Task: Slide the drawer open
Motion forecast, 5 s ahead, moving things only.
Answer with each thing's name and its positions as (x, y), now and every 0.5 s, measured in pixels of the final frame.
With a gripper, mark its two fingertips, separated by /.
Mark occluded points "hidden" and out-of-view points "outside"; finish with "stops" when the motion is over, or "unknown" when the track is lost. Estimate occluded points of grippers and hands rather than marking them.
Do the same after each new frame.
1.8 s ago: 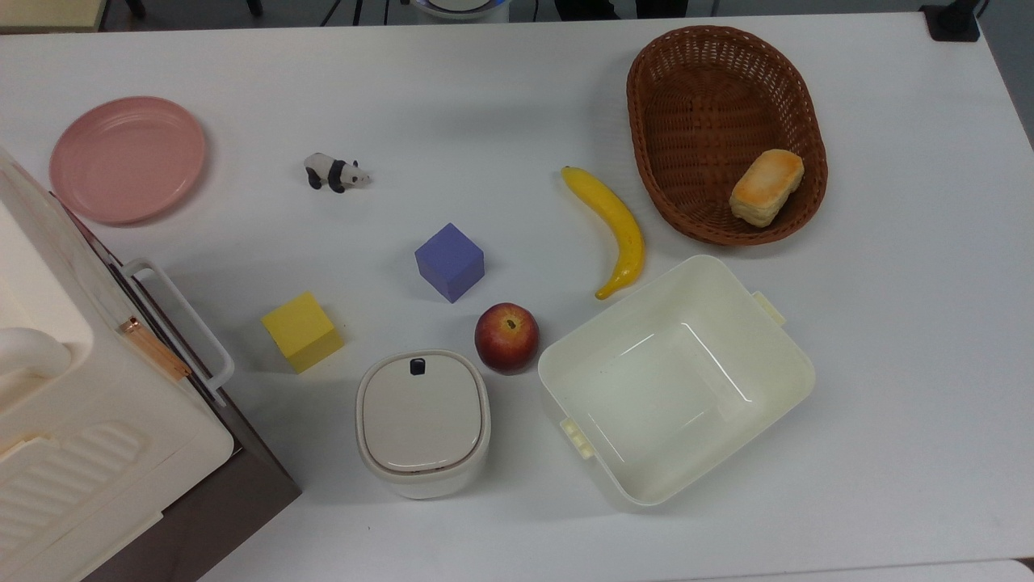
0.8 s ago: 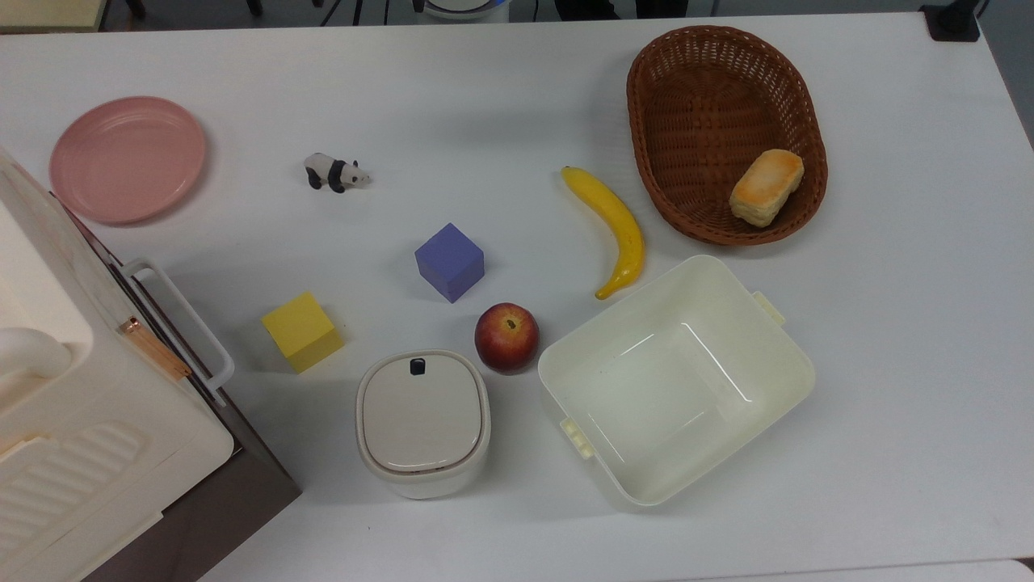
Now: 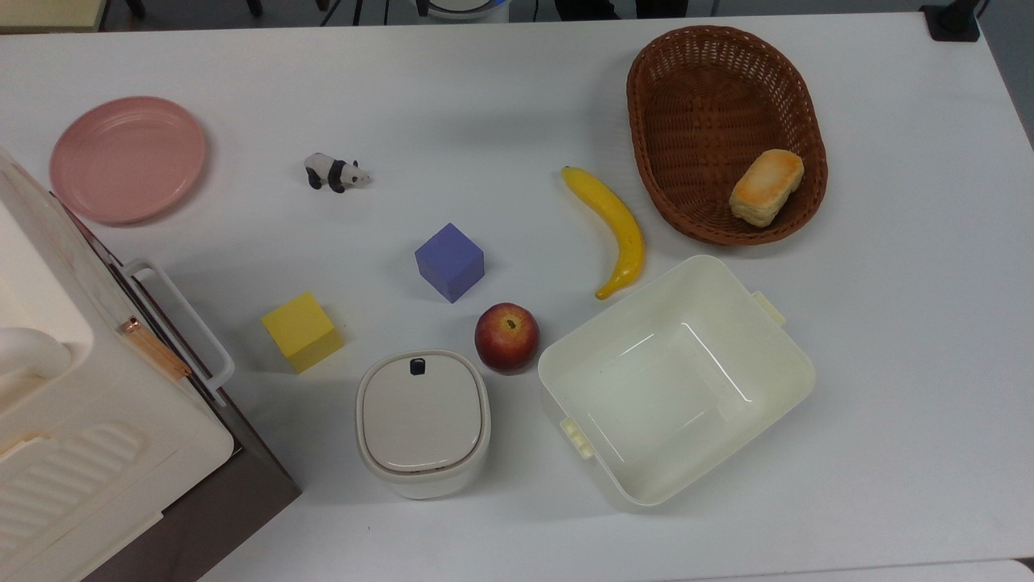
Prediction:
gripper: (331, 8)/(420, 12) (337, 12)/(426, 16) (338, 12)/(427, 16) (338, 15)/(427, 18) (288, 82)/(379, 62) (249, 143)/(333, 112) (218, 198)/(305, 170) (188, 244)/(276, 219) (176, 264)/(266, 239) (171, 292)/(260, 268) (175, 302)/(261, 276)

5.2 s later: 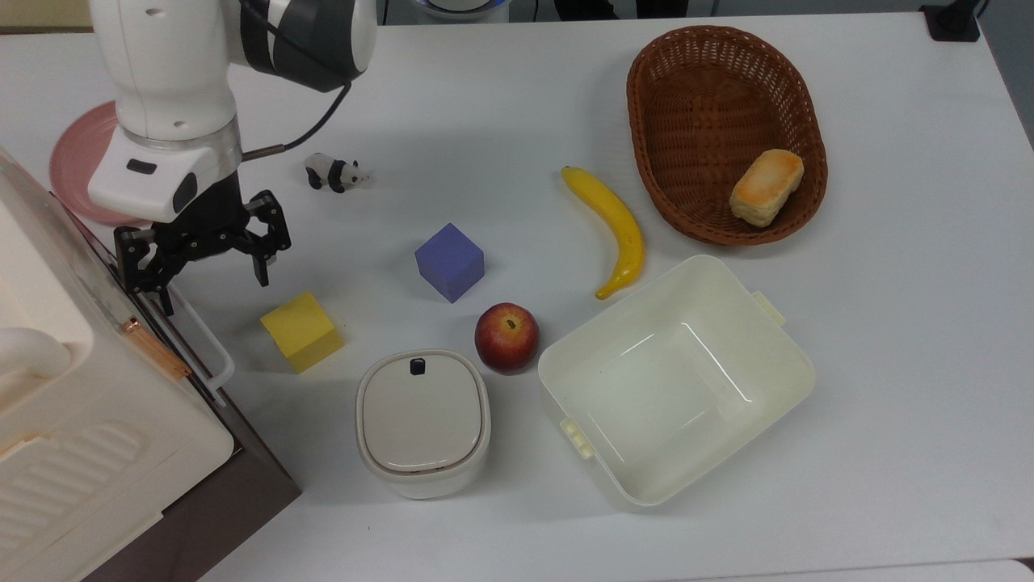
gripper: (172, 309)/(259, 284) (172, 312)/(258, 287) (174, 314)/(259, 289) (174, 316)/(259, 290) (175, 318)/(260, 293) (174, 320)/(260, 294) (176, 323)/(244, 303) stops

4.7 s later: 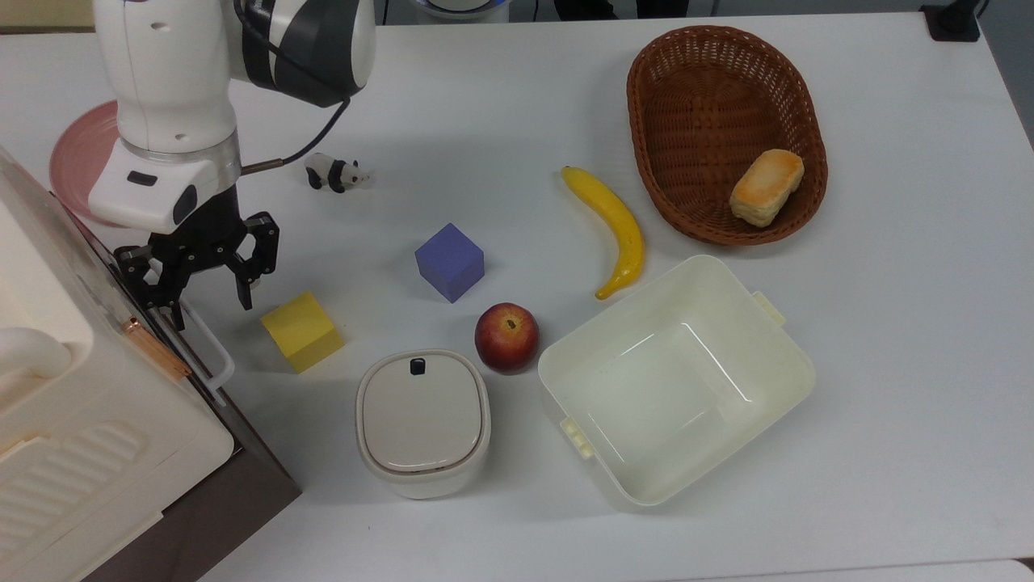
wooden drawer with white handle: (100, 380) (103, 378) (105, 377) (109, 375) (113, 373) (113, 373) (113, 373) (116, 373) (124, 368) (135, 359) (149, 351)
gripper: (181, 325)/(243, 307) (185, 325)/(240, 309) (193, 324)/(230, 314) (196, 324)/(224, 316) (203, 322)/(217, 318) (203, 322)/(217, 318) (204, 322)/(217, 318) (206, 321)/(219, 317) (211, 319)/(224, 315) (225, 310)/(238, 306) (241, 300)/(253, 296)

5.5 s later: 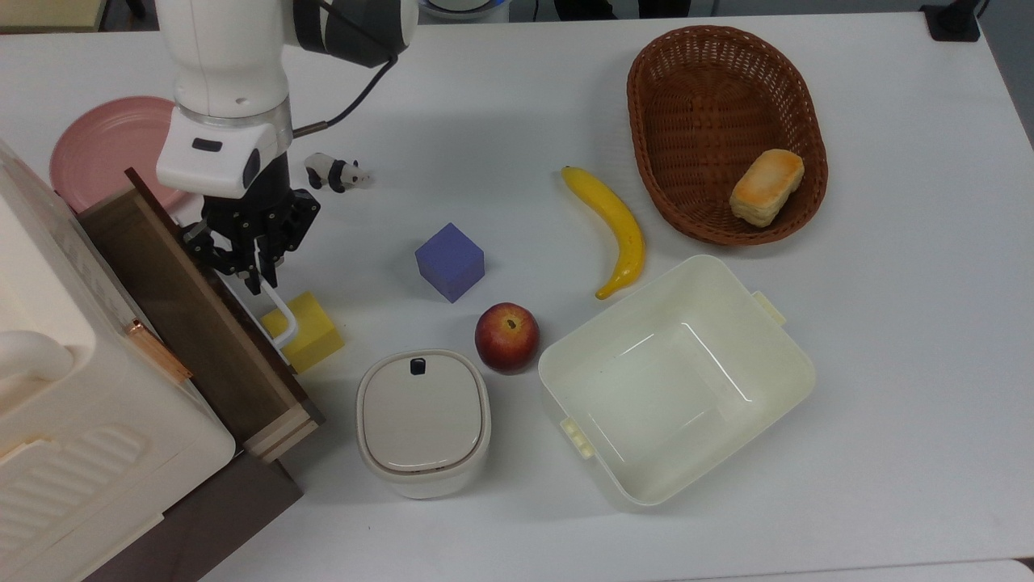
wooden drawer with white handle: (165, 339) (185, 326) (191, 322) (204, 312) (213, 306) (219, 305) stops
small white lidded bin: (423, 424) (423, 424) (423, 424) (431, 421) (438, 419) stops
gripper: (256, 291)/(268, 286) (278, 278)/(289, 274) (284, 274)/(295, 270) (300, 262)/(310, 258) (310, 255)/(320, 251) (316, 255)/(325, 251) (321, 255)/(329, 251) (322, 255)/(330, 251) (317, 261)/(355, 243) (313, 225)/(387, 191) (328, 104)/(414, 88)

